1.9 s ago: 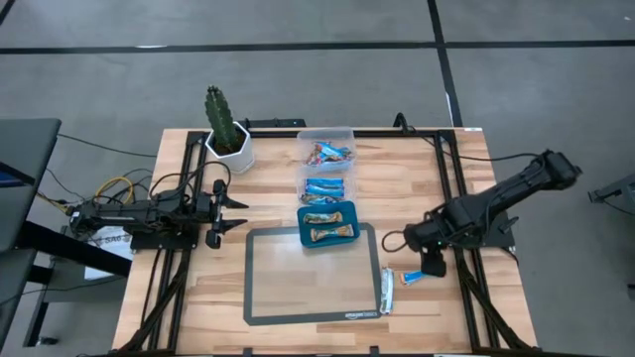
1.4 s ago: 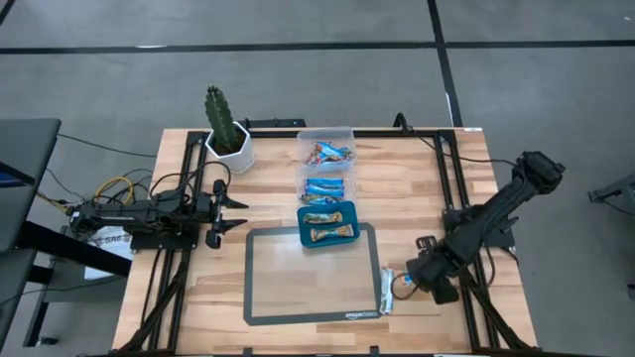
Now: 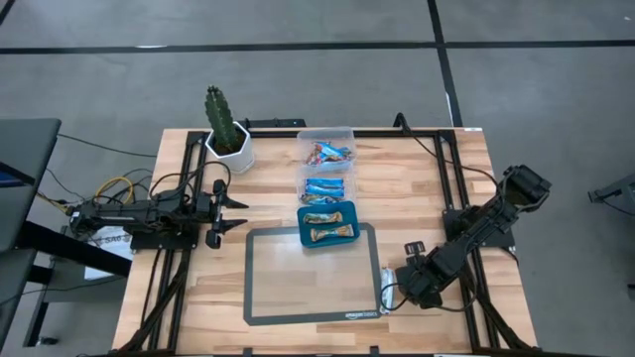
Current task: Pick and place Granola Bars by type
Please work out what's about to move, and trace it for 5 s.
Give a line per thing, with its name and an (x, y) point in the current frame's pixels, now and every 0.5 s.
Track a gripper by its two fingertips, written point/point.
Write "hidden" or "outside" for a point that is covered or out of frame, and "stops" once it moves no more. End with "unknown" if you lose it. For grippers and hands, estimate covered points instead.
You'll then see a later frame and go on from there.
blue granola bar: hidden hidden (373, 229) (348, 219) (332, 223) (330, 228) (325, 225) stops
robot's right gripper: (413, 283)/(410, 271) (405, 280)/(404, 275) (376, 250)/(376, 244) (333, 218)/(333, 212) (322, 230)/(321, 225) (322, 228)/(322, 223) (326, 232)/(325, 220) (359, 224)/(366, 213) (382, 256)/(395, 251) (383, 282)/(396, 279) (381, 288)/(393, 285)

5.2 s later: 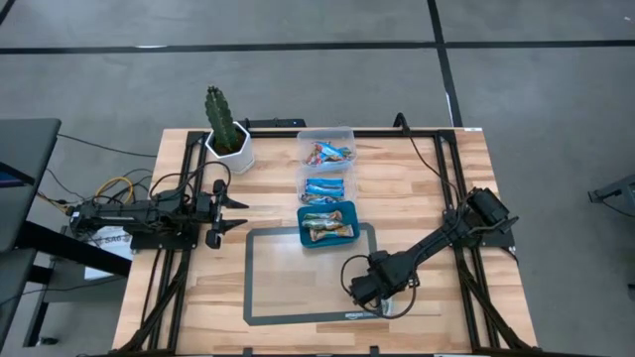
white and blue granola bar: (387, 291) (387, 291) (382, 278) (365, 233) (344, 213) (335, 223) (334, 228) stops
robot's right gripper: (378, 290)/(389, 288) (380, 290)/(385, 289) (375, 279)/(380, 278) (352, 229)/(356, 226) (338, 221)/(338, 215) (333, 222)/(331, 217) (331, 222)/(329, 216) (331, 224)/(327, 211) (368, 225)/(366, 212) (392, 233)/(391, 223) (396, 239)/(392, 227)

